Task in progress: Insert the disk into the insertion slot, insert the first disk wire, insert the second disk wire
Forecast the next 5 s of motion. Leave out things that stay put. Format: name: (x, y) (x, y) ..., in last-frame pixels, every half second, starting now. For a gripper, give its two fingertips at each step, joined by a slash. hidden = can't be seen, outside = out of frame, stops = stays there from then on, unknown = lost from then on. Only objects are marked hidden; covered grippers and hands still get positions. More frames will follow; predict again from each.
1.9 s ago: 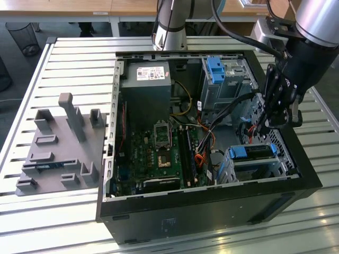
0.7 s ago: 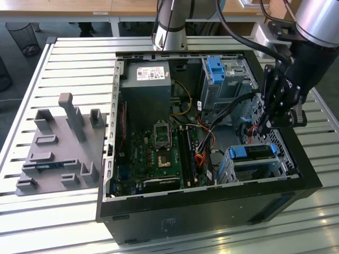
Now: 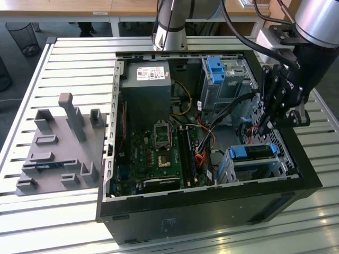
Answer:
red and black disk power wire: (254, 131) (254, 132) (254, 132) (254, 133) (255, 134) (255, 135) (255, 136) stops
black robot gripper: (261, 137)/(260, 132) (261, 137)/(260, 132) (261, 137)/(260, 132) (261, 138)/(260, 133) (261, 141)/(260, 136) (261, 142)/(260, 138) (261, 143)/(260, 139) (261, 145)/(260, 140) (260, 146)/(259, 142) (260, 148)/(259, 143) (260, 149)/(259, 144)

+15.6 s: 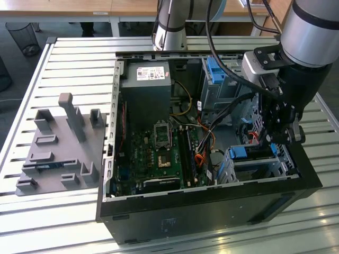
black robot gripper: (261, 148)/(260, 143) (262, 147)/(261, 141) (262, 147)/(261, 139) (262, 146)/(261, 139) (262, 146)/(261, 138) (263, 144)/(262, 137) (263, 142)/(262, 135) (259, 141)/(258, 134) (256, 140)/(255, 133) (253, 140)/(252, 133) (250, 139)/(249, 132)

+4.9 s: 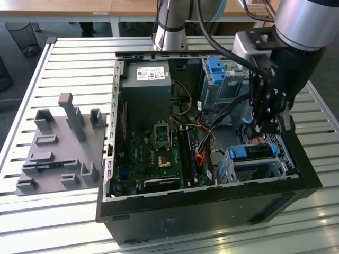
black robot gripper: (251, 139)/(249, 132) (250, 138)/(249, 131) (249, 136)/(248, 129) (249, 135)/(248, 128) (248, 133)/(247, 126) (248, 132)/(247, 125) (247, 130)/(246, 124) (246, 129)/(245, 122) (246, 130)/(245, 123) stops

